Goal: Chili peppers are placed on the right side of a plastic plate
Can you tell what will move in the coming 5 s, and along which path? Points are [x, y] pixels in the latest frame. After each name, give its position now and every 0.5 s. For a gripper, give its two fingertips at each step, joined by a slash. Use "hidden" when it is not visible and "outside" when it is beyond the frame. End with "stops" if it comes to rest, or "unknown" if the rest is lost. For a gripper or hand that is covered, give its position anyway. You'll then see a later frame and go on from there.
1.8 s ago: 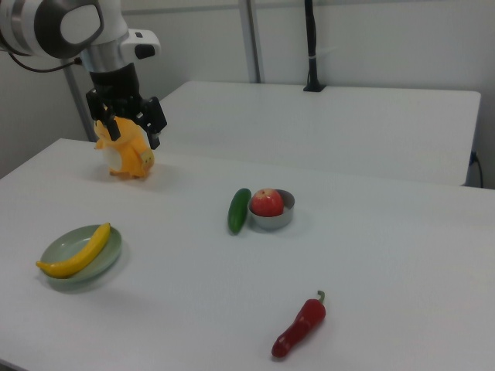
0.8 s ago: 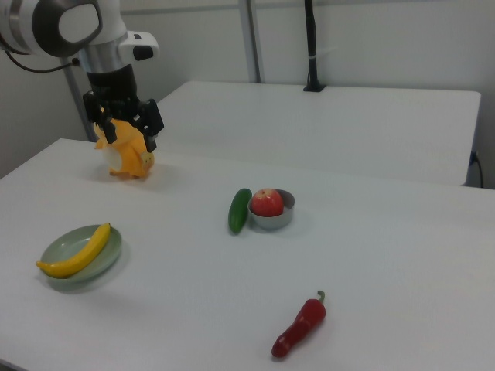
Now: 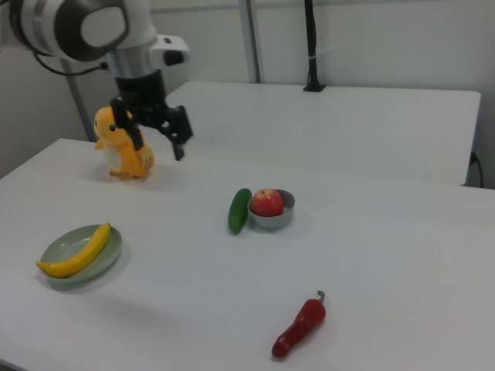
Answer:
red chili pepper: [300, 327] [300, 327] [300, 327] [300, 327] [300, 327] [301, 328] [303, 329] [304, 330] [304, 328] [281, 299] [253, 264]
gripper: [178, 158]/[141, 149] [229, 176]/[191, 166] [271, 219]/[234, 206] [298, 268]/[262, 254] [315, 299]/[279, 283] [329, 316]/[292, 301] [326, 327]/[302, 318] [323, 327]/[305, 322] [323, 326]/[305, 321] [310, 297]/[292, 292] [286, 259]/[267, 255]

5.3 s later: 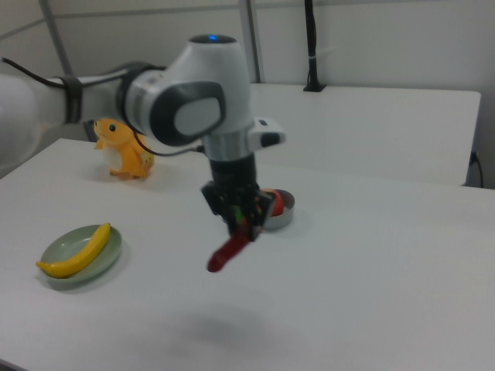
red chili pepper: [236, 243] [179, 239] [122, 235] [110, 243] [115, 257] [120, 270] [121, 274] stops
gripper: [257, 240]/[238, 236] [192, 212]/[173, 209] [134, 218]/[115, 215] [127, 248]/[109, 246] [131, 264]/[115, 261] [137, 264]/[115, 260] [143, 254]/[110, 247] [138, 218]/[105, 209] [143, 176]/[114, 163] [142, 148]/[115, 133] [139, 143]/[111, 130]

